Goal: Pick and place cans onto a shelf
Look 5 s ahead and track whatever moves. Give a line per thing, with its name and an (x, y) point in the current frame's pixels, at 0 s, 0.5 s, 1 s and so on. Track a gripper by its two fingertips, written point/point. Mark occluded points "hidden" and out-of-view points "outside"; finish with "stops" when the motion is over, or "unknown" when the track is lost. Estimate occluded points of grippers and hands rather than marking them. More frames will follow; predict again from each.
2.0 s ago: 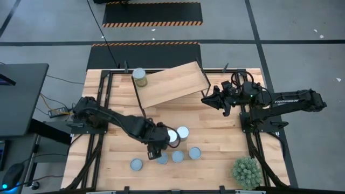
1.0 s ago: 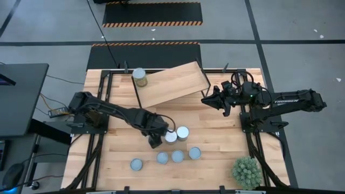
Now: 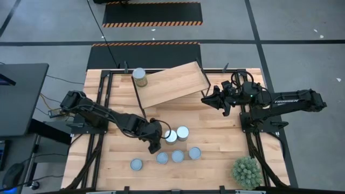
green-labelled can: hidden hidden hidden hidden hidden hidden hidden hidden (168, 99) (166, 83) (160, 75)
robot's left gripper: (152, 133)/(159, 145) (154, 133)/(160, 146) (149, 129)/(150, 143) (148, 129)/(149, 143) (154, 129)/(156, 142) (152, 130)/(159, 141) (150, 130)/(157, 139) (150, 125)/(155, 136) (163, 101)/(168, 111) (159, 76)/(165, 84) (156, 68)/(160, 77)

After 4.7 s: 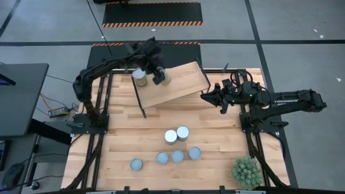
green-labelled can: (164, 77) (158, 74) stops
robot's left gripper: (158, 71)/(164, 79) (155, 68)/(159, 77) (152, 67)/(155, 78) (152, 68)/(156, 78) (152, 66)/(156, 77) (151, 66)/(155, 78) (151, 66)/(155, 78) (151, 66)/(155, 77) (152, 63)/(156, 75) (157, 61)/(160, 73) (163, 56)/(168, 68)

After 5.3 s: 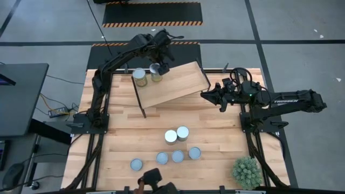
robot's left gripper: (161, 58)/(166, 68) (156, 62)/(160, 73) (153, 64)/(157, 75) (153, 65)/(157, 76) (154, 62)/(158, 73) (160, 55)/(165, 67) (161, 58)/(163, 64) (162, 63)/(162, 63) (158, 66)/(158, 66) (165, 63)/(166, 64) (166, 74)/(166, 74)

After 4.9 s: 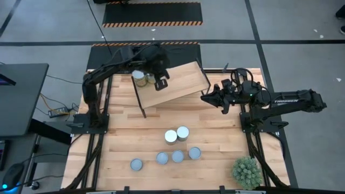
robot's left gripper: (166, 73)/(166, 73) (166, 91)/(166, 91) (157, 105)/(157, 105) (152, 110)/(152, 110) (147, 115)/(147, 116) (140, 118)/(139, 118) (141, 124)/(141, 124) (142, 125)/(142, 125) (139, 126)/(139, 126) (143, 119)/(143, 119) (144, 115)/(144, 116)
robot's right gripper: (201, 98)/(200, 97) (194, 106)/(193, 105) (187, 110)/(187, 108) (179, 109)/(179, 108) (174, 110)/(174, 108) (175, 115)/(175, 113) (175, 114)/(175, 112) (163, 120)/(163, 118) (158, 128)/(159, 124) (160, 139)/(160, 127) (167, 143)/(166, 129)

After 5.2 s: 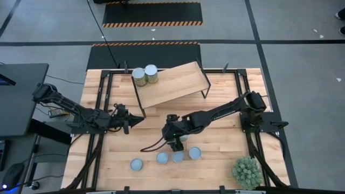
pale-labelled silver can: (171, 137) (171, 137) (170, 138) (169, 133) (166, 114) (170, 85) (172, 76) (172, 74) (173, 72) stops
robot's right gripper: (168, 143)/(166, 129) (169, 144)/(167, 130) (171, 145)/(169, 134) (168, 138)/(166, 127) (165, 119)/(164, 107) (171, 89)/(169, 78) (171, 71)/(171, 61) (171, 75)/(171, 65) (173, 76)/(173, 65) (171, 74)/(172, 62) (178, 71)/(179, 60)

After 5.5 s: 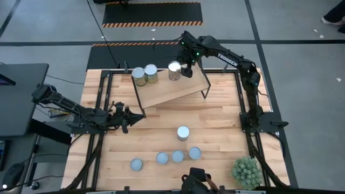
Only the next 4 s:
pale-labelled silver can: (174, 71) (168, 68) (168, 68) (165, 71) stops
robot's right gripper: (181, 73)/(183, 64) (176, 72)/(177, 62) (175, 76)/(173, 66) (170, 79)/(167, 68) (178, 81)/(178, 70) (166, 80)/(168, 69) (166, 78)/(169, 67) (171, 81)/(173, 71) (171, 91)/(174, 80)

